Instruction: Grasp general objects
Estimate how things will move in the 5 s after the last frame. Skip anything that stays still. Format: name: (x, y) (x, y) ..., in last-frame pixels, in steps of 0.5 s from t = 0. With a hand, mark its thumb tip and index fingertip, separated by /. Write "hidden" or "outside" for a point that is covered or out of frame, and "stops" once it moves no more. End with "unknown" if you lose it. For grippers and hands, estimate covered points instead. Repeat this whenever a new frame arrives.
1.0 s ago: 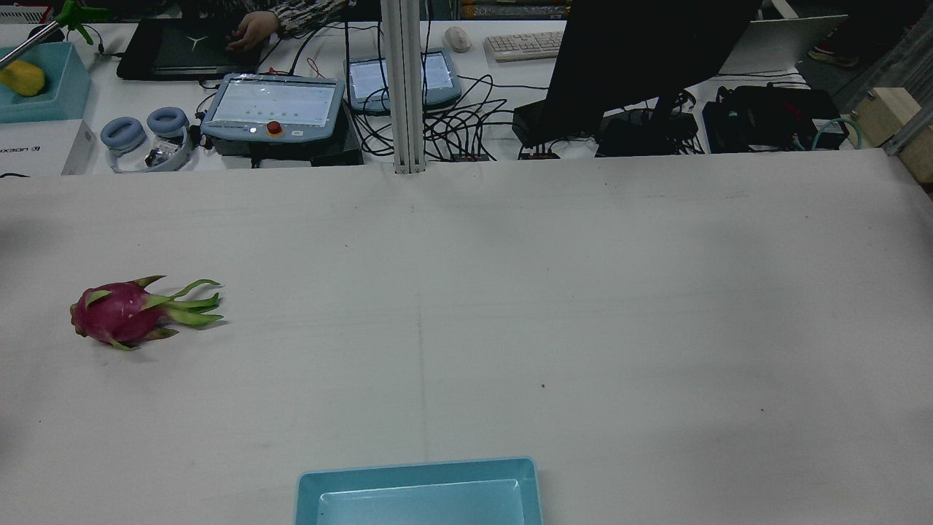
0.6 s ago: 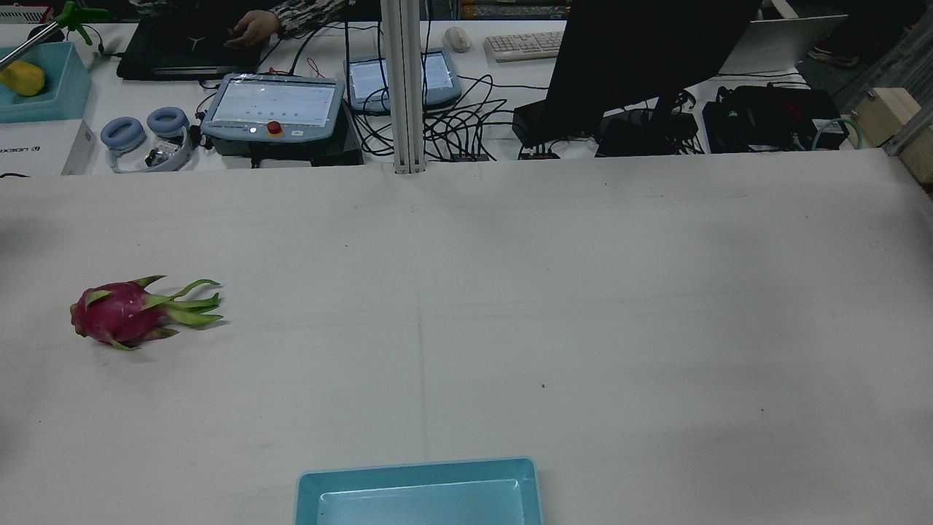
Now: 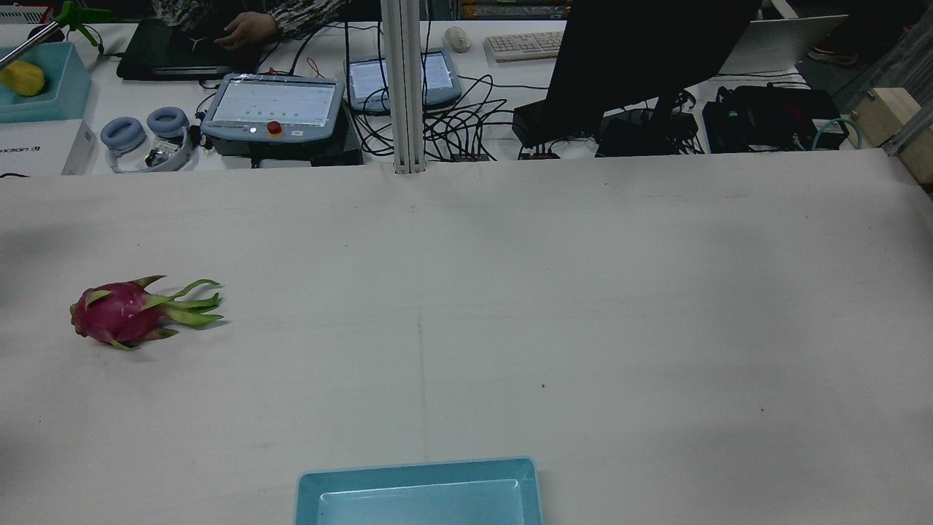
white and black robot hand: outside outside (6, 311)/(52, 232) (39, 347)/(112, 267) (61, 355)/(143, 275) (62, 359)/(154, 272) (78, 364)/(159, 284) (85, 367)/(159, 294) (78, 366)/(153, 297) (76, 364)/(147, 296) (74, 362)/(140, 295)

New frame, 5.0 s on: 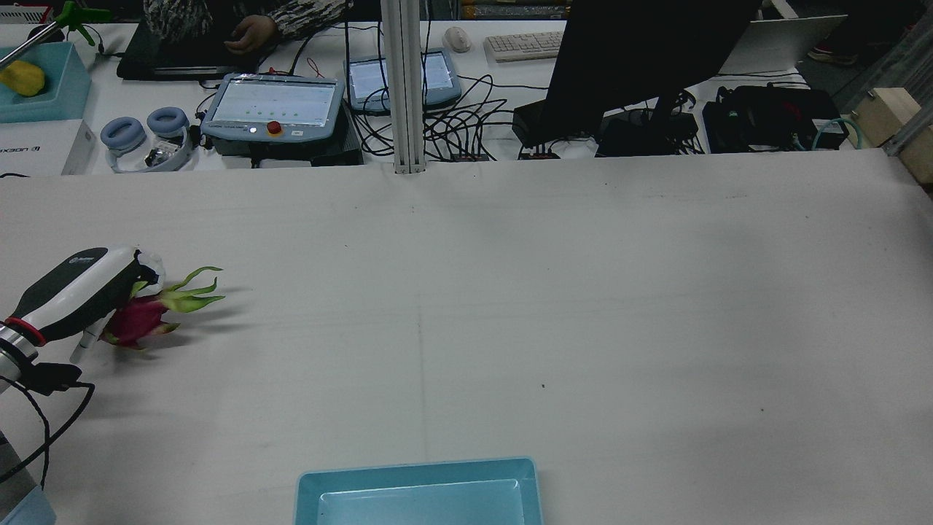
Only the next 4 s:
pink dragon fruit: (147, 312) (180, 320) (244, 322) (322, 375) (390, 433) (440, 496) (442, 516) hidden hidden
white and black robot hand: (74, 362)/(140, 295) (104, 365)/(169, 297) (164, 361)/(233, 295) (234, 410)/(311, 341) (298, 459)/(379, 394) (350, 504)/(428, 456) (350, 524)/(446, 500) (314, 521)/(426, 474) (252, 389)/(315, 330)

